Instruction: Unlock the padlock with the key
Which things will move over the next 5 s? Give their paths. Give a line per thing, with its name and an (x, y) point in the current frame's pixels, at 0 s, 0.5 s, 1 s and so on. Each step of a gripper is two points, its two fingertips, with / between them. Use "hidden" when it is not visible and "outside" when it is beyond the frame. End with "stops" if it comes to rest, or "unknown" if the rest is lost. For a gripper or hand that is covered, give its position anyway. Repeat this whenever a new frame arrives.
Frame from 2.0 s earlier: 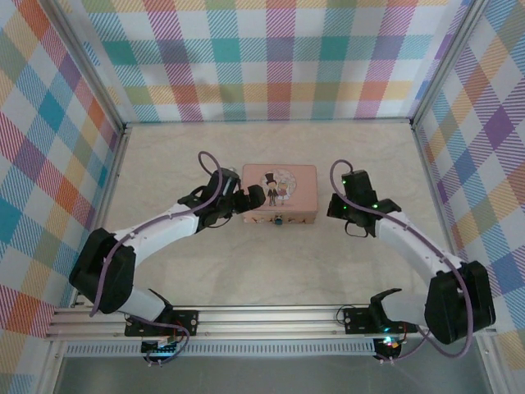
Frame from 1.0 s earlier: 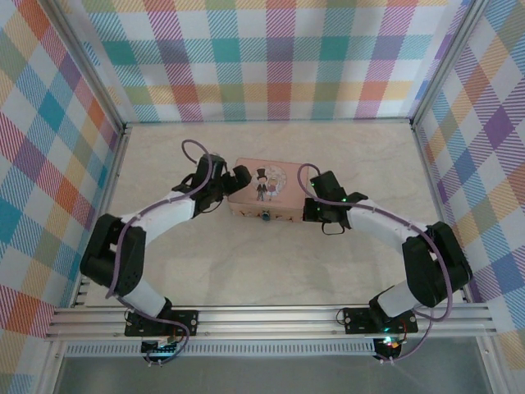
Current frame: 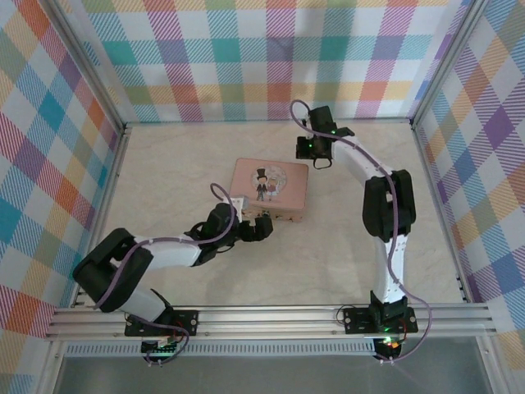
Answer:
pink tin box with cartoon lid: (268, 190) (270, 188) (272, 185) (277, 185) (278, 185) (279, 184) (279, 183) (276, 181) (270, 180) (260, 182) (254, 183)
small blue padlock: (265, 216) (267, 214) (271, 213) (281, 212) hidden hidden hidden (280, 206) (272, 205) (259, 208) (253, 209)
robot's left gripper: (249, 222)/(271, 223) (263, 216)/(284, 223) (267, 214)/(288, 225) (280, 217)/(296, 228) (282, 216)/(300, 228) (280, 211)/(298, 223) (279, 210)/(298, 222) (279, 207)/(297, 215) (277, 206)/(290, 210) (260, 209)/(277, 213) (248, 208)/(267, 213)
robot's right gripper: (301, 151)/(301, 151) (290, 153)/(291, 153) (285, 154)/(286, 154) (283, 154)/(284, 153) (283, 154)/(283, 154) (295, 149)/(295, 149) (320, 158)/(321, 158) (312, 161)/(313, 161) (307, 164)/(308, 164) (298, 172)/(299, 172) (296, 176)/(297, 176)

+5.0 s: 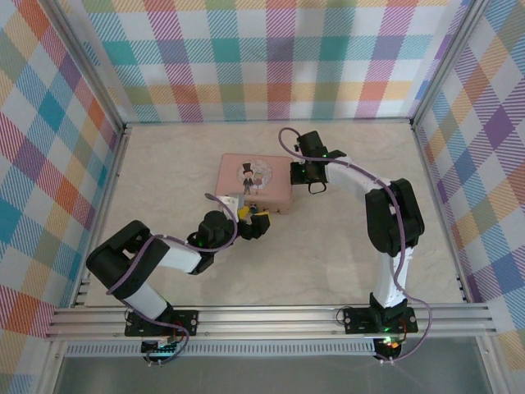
pink tin box with cartoon lid: (254, 183) (251, 182) (249, 180) (249, 179) (249, 179) (249, 179) (249, 178) (248, 178) stops
robot's left gripper: (248, 208)/(267, 213) (250, 213)/(270, 218) (249, 207)/(264, 211) (243, 204)/(259, 206) (239, 205)/(259, 207) (248, 204)/(265, 206) (250, 204)/(262, 204) (251, 207)/(260, 207) (250, 207)/(261, 207) (250, 209)/(259, 209) (250, 201)/(259, 203)
robot's right gripper: (296, 176)/(297, 176) (292, 178)/(293, 178) (292, 179)/(292, 179) (292, 179)/(292, 179) (291, 180)/(292, 180) (290, 181)/(291, 181) (290, 181)/(291, 181) (290, 180)/(290, 180) stops

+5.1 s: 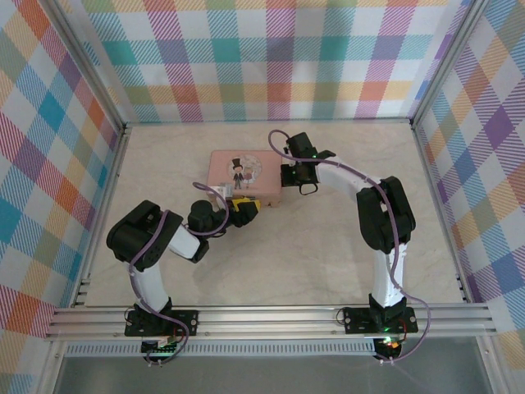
robot's left gripper: (250, 201)/(259, 202) (248, 206)/(257, 207) (241, 205)/(253, 204) (247, 202)/(257, 201) (248, 201)/(258, 201) (247, 200)/(255, 199) (244, 198)/(249, 197) (247, 199)/(249, 199) (249, 203)/(250, 203) (253, 206)/(255, 206) (253, 205)/(255, 205)
robot's right gripper: (286, 179)/(287, 179) (286, 179)/(286, 179) (285, 180)/(286, 180) (286, 179)/(286, 179) (286, 179)/(286, 179) (285, 179)/(286, 179) (285, 179)/(286, 179) (286, 179)/(287, 179) (298, 171)/(298, 171) (290, 154)/(291, 154) (284, 149)/(284, 149)

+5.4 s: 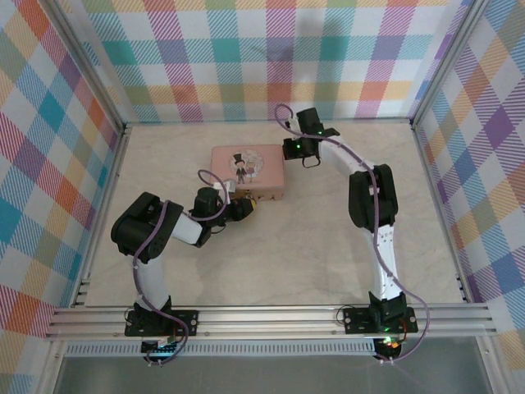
pink tin box with cartoon lid: (248, 173) (252, 172) (253, 167) stops
robot's left gripper: (253, 204)/(255, 204) (256, 201)/(258, 201) (259, 193)/(260, 192) (260, 192)/(261, 190) (261, 189)/(262, 187) stops
robot's right gripper: (285, 152)/(285, 152) (299, 168)/(300, 168) (297, 178)/(297, 178) (296, 169)/(296, 169) (298, 176)/(298, 176) (279, 199)/(279, 199) (273, 196)/(273, 196) (269, 194)/(270, 195) stops

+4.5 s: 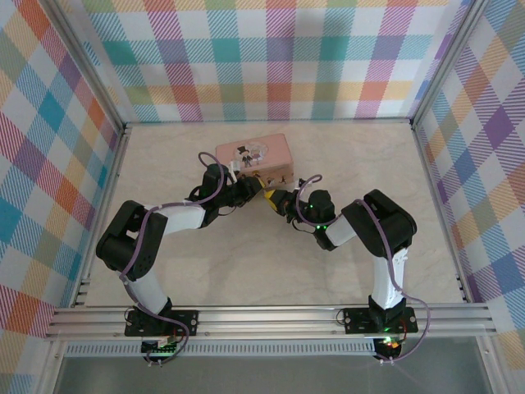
robot's right gripper: (266, 194)/(266, 195) (266, 195)/(266, 195) (266, 192)/(266, 192) (265, 190)/(265, 190) (264, 187)/(264, 188) (265, 186)/(265, 186) (264, 187)/(264, 187) (262, 186)/(262, 187) stops

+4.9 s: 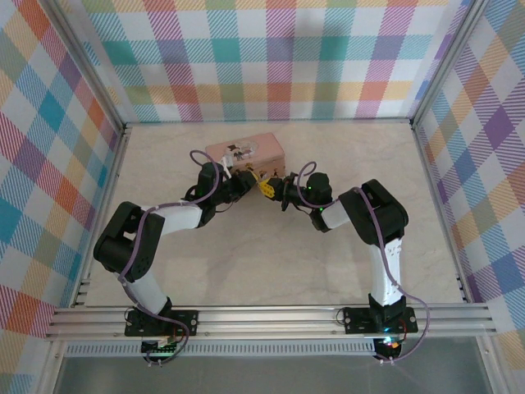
robot's right gripper: (260, 184)/(260, 184) (259, 184)/(259, 185) (262, 187)/(262, 187) (265, 187)/(265, 188) (260, 183)/(260, 183) (264, 193)/(264, 194) (270, 204)/(270, 205) (271, 197)/(271, 197) (266, 197)/(266, 198) (266, 192)/(266, 193) (265, 191)/(265, 191)

